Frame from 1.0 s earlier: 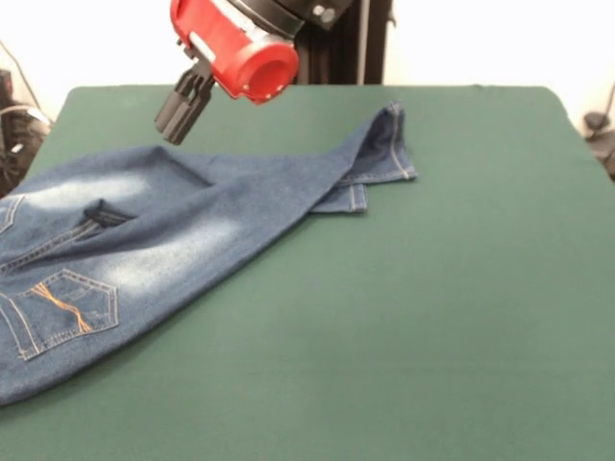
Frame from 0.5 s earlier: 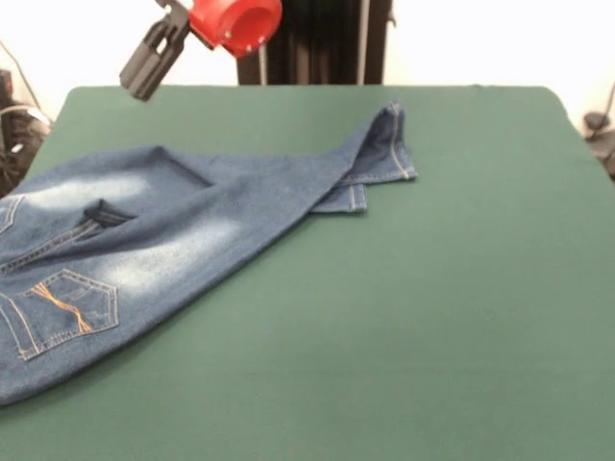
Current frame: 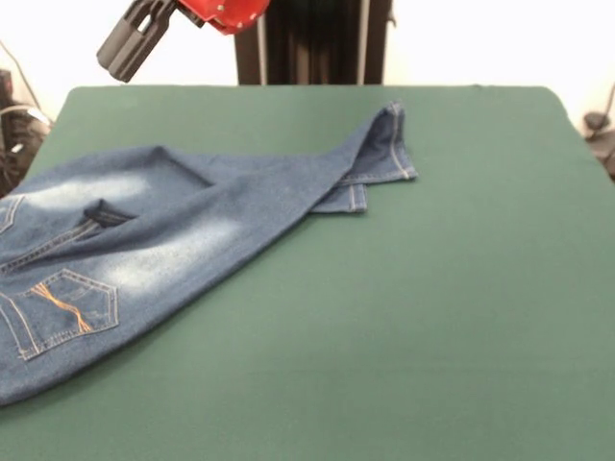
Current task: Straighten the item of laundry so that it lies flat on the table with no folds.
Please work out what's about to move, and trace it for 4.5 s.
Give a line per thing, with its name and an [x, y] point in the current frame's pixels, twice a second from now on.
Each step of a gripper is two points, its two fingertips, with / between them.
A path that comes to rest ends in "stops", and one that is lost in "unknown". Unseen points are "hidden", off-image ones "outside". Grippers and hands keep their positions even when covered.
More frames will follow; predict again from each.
gripper: [112, 72]/[112, 72] [140, 98]/[140, 98] [190, 125]/[190, 125] [245, 161]/[245, 161] [309, 191]/[277, 167] [328, 198]/[298, 175] [339, 199]/[312, 176] [345, 180]/[322, 156] [348, 170]/[327, 146] [355, 188]/[335, 166]

